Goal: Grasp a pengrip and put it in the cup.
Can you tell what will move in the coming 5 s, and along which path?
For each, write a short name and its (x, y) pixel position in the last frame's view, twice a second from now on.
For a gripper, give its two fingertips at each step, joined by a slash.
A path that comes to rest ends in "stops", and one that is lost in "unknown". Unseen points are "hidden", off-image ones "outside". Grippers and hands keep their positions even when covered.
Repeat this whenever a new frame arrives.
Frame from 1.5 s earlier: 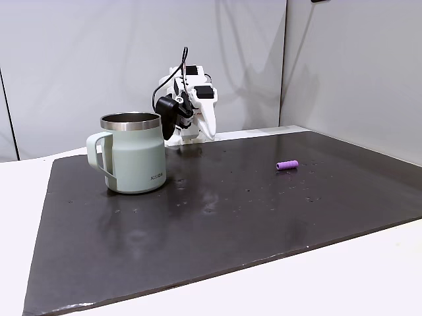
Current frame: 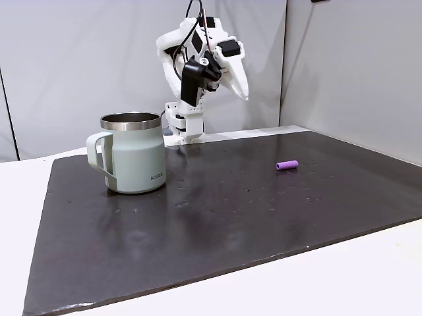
purple pen grip: (287, 165) (287, 165) (287, 165) (287, 165) (287, 165) (287, 165) (286, 164) (286, 159) (286, 145) (253, 120) (200, 96)
white robot gripper: (247, 100)/(245, 100) (277, 105)/(273, 105) (292, 123)/(286, 122) (298, 139)/(285, 138) (298, 151)/(285, 147) (293, 157)/(283, 154) (288, 164)/(281, 160) (285, 163)/(280, 159) (285, 149)/(280, 145) (251, 124)/(248, 120) (196, 98)/(196, 95)

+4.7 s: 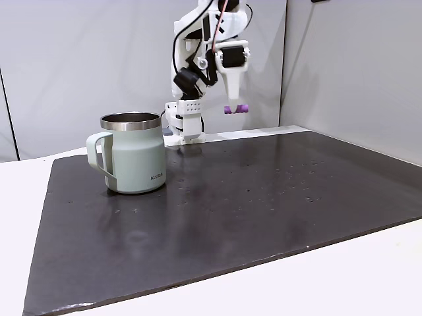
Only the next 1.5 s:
purple pen grip: (236, 109) (178, 90) (135, 81) (133, 78)
white robot gripper: (233, 112)/(232, 109) (173, 91)/(174, 89) (129, 82)/(132, 80) (126, 79)/(129, 78)

